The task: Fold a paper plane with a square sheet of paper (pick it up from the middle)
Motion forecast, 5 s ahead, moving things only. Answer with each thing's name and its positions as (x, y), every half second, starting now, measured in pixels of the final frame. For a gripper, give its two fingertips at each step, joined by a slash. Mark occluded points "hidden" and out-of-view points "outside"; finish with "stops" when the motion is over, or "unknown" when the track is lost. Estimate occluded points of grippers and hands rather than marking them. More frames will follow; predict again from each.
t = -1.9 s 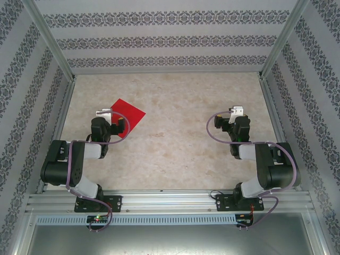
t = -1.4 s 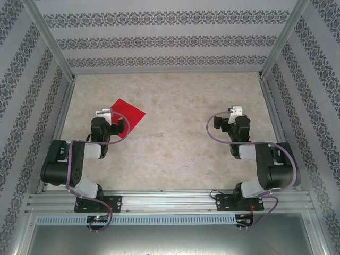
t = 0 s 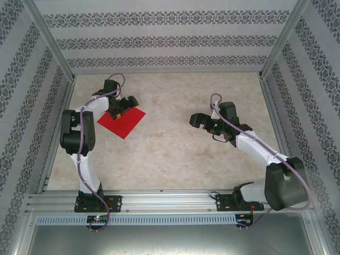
red square paper sheet: (122, 118) (136, 123) (169, 137) (172, 139) (171, 141) (171, 143) (171, 144) (171, 144) (173, 144) stops
robot's left gripper: (122, 114)/(136, 106) (138, 123)/(152, 116) (174, 142)/(189, 142) (148, 129)/(165, 127) (121, 135)/(139, 130) (120, 136)/(137, 130) (126, 135)/(143, 130) (127, 137)/(144, 132) (127, 136)/(144, 131) (126, 133)/(143, 129) (124, 129)/(142, 124)
robot's right gripper: (191, 120)/(204, 125) (190, 124)/(204, 129) (194, 126)/(208, 132) (177, 124)/(190, 127) (165, 131)/(176, 132) (170, 134)/(180, 140) (165, 125)/(179, 129) (168, 146)/(180, 147) (172, 148)/(184, 146) (173, 128)/(191, 127) (167, 135)/(185, 134)

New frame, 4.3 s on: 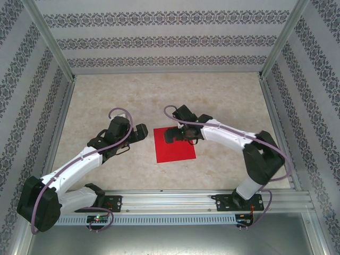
robot's right gripper: (169, 139)/(186, 136) (175, 130)/(192, 131) (165, 132)/(183, 130) (166, 137)/(184, 134) (164, 142)/(181, 138) (164, 145)/(181, 141) (164, 145)/(181, 142) (164, 145)/(181, 142) (164, 145)/(181, 142) (165, 144)/(180, 142) (164, 142)/(180, 140)

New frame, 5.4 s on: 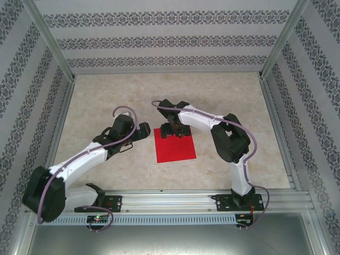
robot's left gripper: (130, 133)/(147, 128) (155, 111)/(169, 110) (147, 101)/(160, 96) (150, 100)/(160, 94) (156, 100)/(166, 96) (161, 99)/(168, 97) (163, 106)/(171, 104) (157, 113)/(166, 111) (150, 112)/(162, 108) (147, 111)/(160, 106) (145, 110)/(158, 106)
robot's right gripper: (167, 137)/(183, 135) (170, 137)/(187, 136) (169, 140)/(185, 139) (163, 138)/(180, 137) (164, 139)/(180, 138) (164, 140)/(180, 139) (165, 144)/(183, 142) (163, 145)/(181, 143) stops

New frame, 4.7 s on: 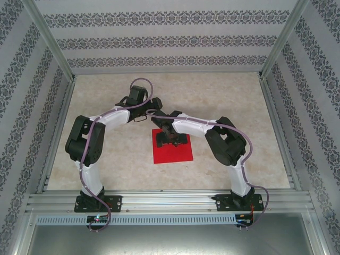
red square paper sheet: (172, 145) (171, 144) (165, 141) (164, 141) (164, 140) (164, 140) (164, 140) (164, 140) (162, 139) (161, 138) (167, 140)
robot's left gripper: (146, 110)/(159, 105) (144, 112)/(157, 107) (138, 112)/(152, 106) (131, 117)/(146, 111) (114, 122)/(130, 113) (113, 124)/(129, 114) (113, 124)/(129, 114) (113, 124)/(129, 114) (114, 124)/(130, 114) (120, 125)/(135, 116) (136, 130)/(149, 123)
robot's right gripper: (164, 145)/(181, 143) (165, 144)/(178, 143) (163, 135)/(171, 136) (162, 129)/(173, 135) (160, 135)/(178, 137) (157, 135)/(175, 137) (158, 139)/(174, 141) (161, 139)/(170, 140) (161, 137)/(166, 137) (157, 133)/(162, 136) (167, 137)/(177, 142)

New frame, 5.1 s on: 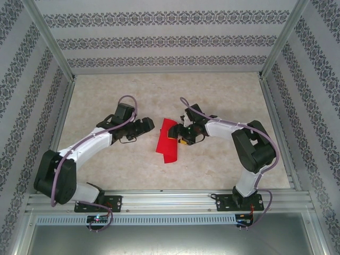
robot's left gripper: (140, 132)/(152, 126) (158, 140)/(165, 136) (164, 142)/(166, 141) (163, 142)/(165, 141) (151, 138)/(157, 135) (147, 138)/(153, 135) stops
robot's right gripper: (169, 137)/(179, 142) (171, 140)/(180, 143) (171, 141)/(181, 144) (173, 142)/(182, 145) (173, 144)/(182, 145) (170, 142)/(179, 144) (168, 142)/(175, 144) (163, 131)/(168, 136) (170, 129)/(175, 134) (168, 134)/(175, 139) (166, 142)/(174, 146)

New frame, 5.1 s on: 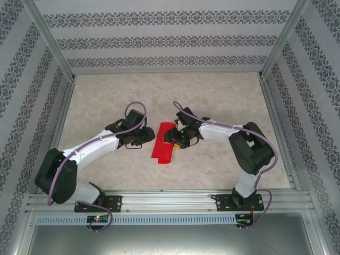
robot's left gripper: (146, 139)/(153, 136) (146, 139)/(153, 137) (147, 140)/(153, 137) (147, 140)/(153, 138) (147, 140)/(153, 138) (147, 141)/(154, 139) (156, 141)/(157, 141) (162, 143)/(162, 143) stops
robot's right gripper: (165, 142)/(173, 146) (169, 146)/(179, 148) (171, 147)/(182, 149) (171, 147)/(182, 149) (170, 147)/(182, 149) (170, 148)/(183, 149) (170, 148)/(183, 149) (170, 148)/(183, 149) (169, 147)/(183, 148) (168, 135)/(169, 135) (169, 143)/(170, 143)

